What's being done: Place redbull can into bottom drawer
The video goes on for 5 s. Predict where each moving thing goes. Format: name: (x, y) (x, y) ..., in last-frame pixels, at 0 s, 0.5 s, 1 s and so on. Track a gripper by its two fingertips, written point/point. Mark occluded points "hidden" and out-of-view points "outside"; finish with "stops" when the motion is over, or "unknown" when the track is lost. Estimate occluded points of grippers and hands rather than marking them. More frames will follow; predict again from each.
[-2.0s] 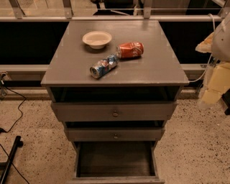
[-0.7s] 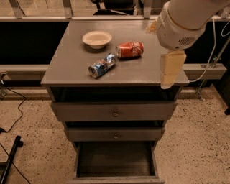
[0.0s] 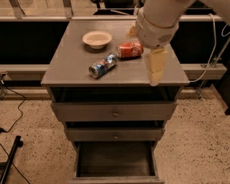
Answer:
blue and silver Red Bull can: (103, 65) (104, 66) (105, 66) (104, 66) (103, 66) (105, 67) (110, 70) (128, 80) (145, 105) (143, 113) (133, 134)
robot gripper with yellow fingers: (126, 36)/(153, 85) (106, 47)/(140, 78) (96, 55)/(130, 73) (90, 56)/(125, 73) (91, 60)/(120, 77) (97, 65)/(114, 75) (102, 65)/(114, 74) (120, 72)/(129, 86) (138, 95)/(143, 112) (135, 104)/(141, 121) (128, 125)/(134, 143)

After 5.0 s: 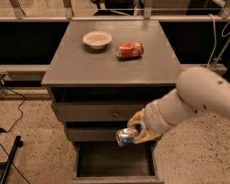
blue and silver Red Bull can: (133, 134) (137, 149) (141, 146) (144, 145) (145, 149) (146, 154) (144, 156) (138, 159) (131, 163) (125, 167) (124, 168)
robot gripper with yellow fingers: (128, 125)/(134, 143) (133, 141)/(137, 158) (138, 138)/(141, 154) (141, 137)/(143, 152) (143, 142)/(144, 156) (145, 147)/(146, 160) (142, 150)/(143, 162) (138, 152)/(138, 165) (130, 158)/(131, 170) (125, 162)/(125, 173) (123, 162)/(123, 174)

